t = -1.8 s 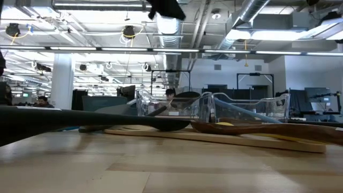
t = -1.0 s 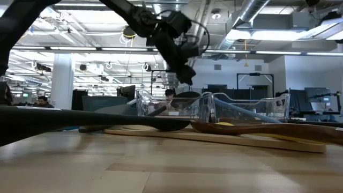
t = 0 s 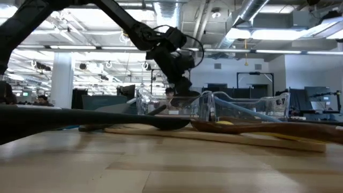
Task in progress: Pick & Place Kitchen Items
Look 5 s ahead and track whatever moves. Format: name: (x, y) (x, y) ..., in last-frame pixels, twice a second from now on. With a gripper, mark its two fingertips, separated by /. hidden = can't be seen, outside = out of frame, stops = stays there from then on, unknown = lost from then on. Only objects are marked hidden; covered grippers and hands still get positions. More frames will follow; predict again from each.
robot's left gripper: (185, 90)/(188, 95) (186, 89)/(188, 92) (186, 92)/(187, 92) (190, 86)/(191, 86) (185, 79)/(185, 79) (186, 61)/(186, 61) (194, 61)/(194, 61) (194, 65)/(194, 65) (196, 60)/(196, 60) (195, 83)/(195, 83) (194, 76)/(195, 76)

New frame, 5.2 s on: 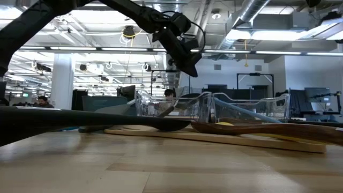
gray spatula with black handle: (180, 104) (180, 104) (180, 104) (179, 106) (181, 106) (181, 98) (189, 77) (191, 71) (185, 86) (182, 96) (181, 102)
robot's left gripper: (194, 76)/(196, 76) (191, 84)/(196, 87) (188, 90)/(192, 94) (190, 96)/(192, 99) (190, 97)/(190, 97) (189, 89)/(189, 89) (199, 51)/(199, 51) (194, 60)/(194, 60) (188, 74)/(188, 74) (181, 87)/(181, 87) (176, 81)/(178, 81)

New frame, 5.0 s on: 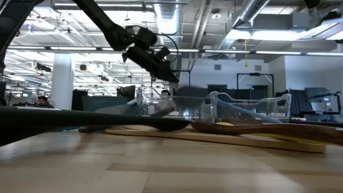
robot's left gripper: (176, 81)/(178, 81) (177, 29)/(179, 27) (176, 51)/(176, 51) (176, 101)/(176, 101) (166, 107)/(166, 107) (173, 102)/(173, 102) (176, 101)/(176, 101) (189, 69)/(189, 69) (178, 5)/(178, 5) outside outside

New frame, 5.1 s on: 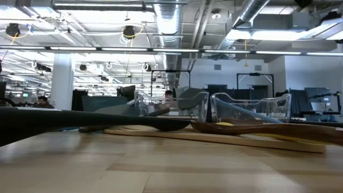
black serving spoon: (90, 119) (90, 119) (90, 119) (90, 120) (90, 121) (90, 121) (90, 123) (90, 125) (89, 124) (93, 93) hidden
robot's left gripper: outside outside outside outside (130, 58)/(130, 58) (119, 83)/(123, 80) (101, 110)/(114, 106) (97, 137)/(111, 134) (101, 144)/(110, 142) (111, 132)/(114, 131) (156, 16)/(158, 13)

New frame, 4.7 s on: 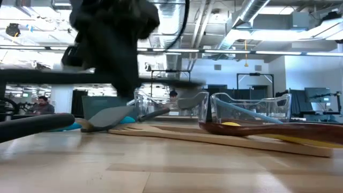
black serving spoon: (95, 78) hidden hidden hidden hidden (179, 8) (182, 6) (184, 5) (191, 5) (190, 6) (201, 17)
robot's left gripper: (131, 92)/(134, 90) outside outside outside outside (189, 2)/(190, 1) outside outside outside outside (196, 3)/outside

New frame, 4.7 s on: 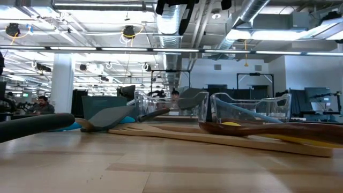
black serving spoon: (190, 6) (209, 24) (227, 41) (239, 63) (241, 89) (244, 102) (245, 105) stops
robot's left gripper: (198, 1)/outside (194, 4)/outside outside outside outside outside outside outside outside outside (149, 2)/(149, 1)
robot's right gripper: outside outside (225, 26)/(226, 26) (230, 62)/(231, 61) (230, 86)/(231, 85) (233, 97)/(234, 96) (227, 92)/(233, 88) (216, 54)/(220, 52) outside outside outside

